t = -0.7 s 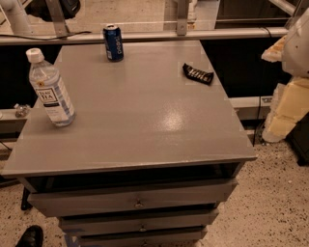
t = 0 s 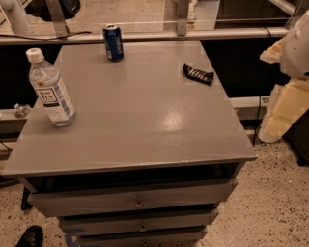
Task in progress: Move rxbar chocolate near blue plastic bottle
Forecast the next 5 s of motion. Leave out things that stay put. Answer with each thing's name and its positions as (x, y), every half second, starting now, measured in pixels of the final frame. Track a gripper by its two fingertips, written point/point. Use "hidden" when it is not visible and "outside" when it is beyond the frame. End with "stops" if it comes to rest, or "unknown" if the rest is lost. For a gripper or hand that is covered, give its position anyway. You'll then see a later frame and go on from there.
black rxbar chocolate bar: (198, 75) (198, 75) (198, 75) (198, 75) (198, 75) (198, 75) (198, 75) (198, 75) (196, 75) (191, 73) (172, 67)
robot gripper: (263, 138)/(261, 58) (242, 123)/(249, 57) (221, 109)/(236, 55) (205, 94)/(226, 53) (196, 83)/(219, 50) (189, 82)/(212, 53) (186, 81)/(204, 59) (186, 79)/(197, 65) (186, 78)/(193, 69) (181, 74)/(185, 69) (161, 67)/(165, 62)

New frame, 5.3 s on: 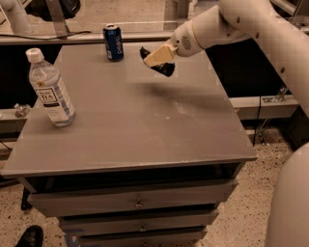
black rxbar chocolate bar: (157, 63) (134, 76) (113, 92) (99, 99) (92, 107) (92, 111) (95, 111) (95, 114) stops
robot gripper: (146, 63)/(150, 58) (122, 76)/(126, 71) (100, 93)/(104, 87) (86, 100)/(90, 94) (79, 108)/(83, 101) (79, 113)/(83, 106) (82, 112)/(85, 105) (82, 117)/(95, 96) (84, 125)/(109, 85) (115, 117)/(132, 73) (151, 102)/(162, 57)

